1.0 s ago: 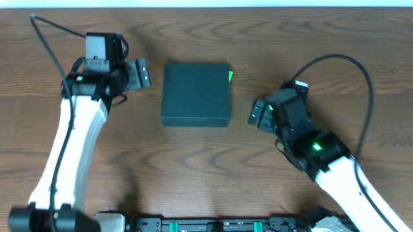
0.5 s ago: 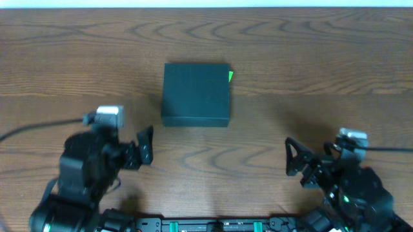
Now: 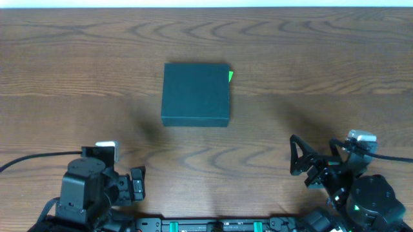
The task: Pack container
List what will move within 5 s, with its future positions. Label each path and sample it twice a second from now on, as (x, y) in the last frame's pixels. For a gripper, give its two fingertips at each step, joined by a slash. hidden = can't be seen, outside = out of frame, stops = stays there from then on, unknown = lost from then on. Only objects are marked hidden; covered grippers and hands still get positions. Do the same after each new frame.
robot's left gripper: (107, 170)/(142, 169) (107, 171)/(142, 170) (107, 171)/(142, 170) (107, 171)/(142, 170) (107, 171)/(142, 170) (107, 171)/(142, 170) (107, 169)/(142, 168) (112, 164)/(146, 171) (116, 172)/(148, 178) stops
robot's right gripper: (294, 136)/(328, 139) (294, 146)/(329, 149) (291, 148)/(328, 145) (289, 168)/(322, 169) (286, 171)/(318, 169) stops

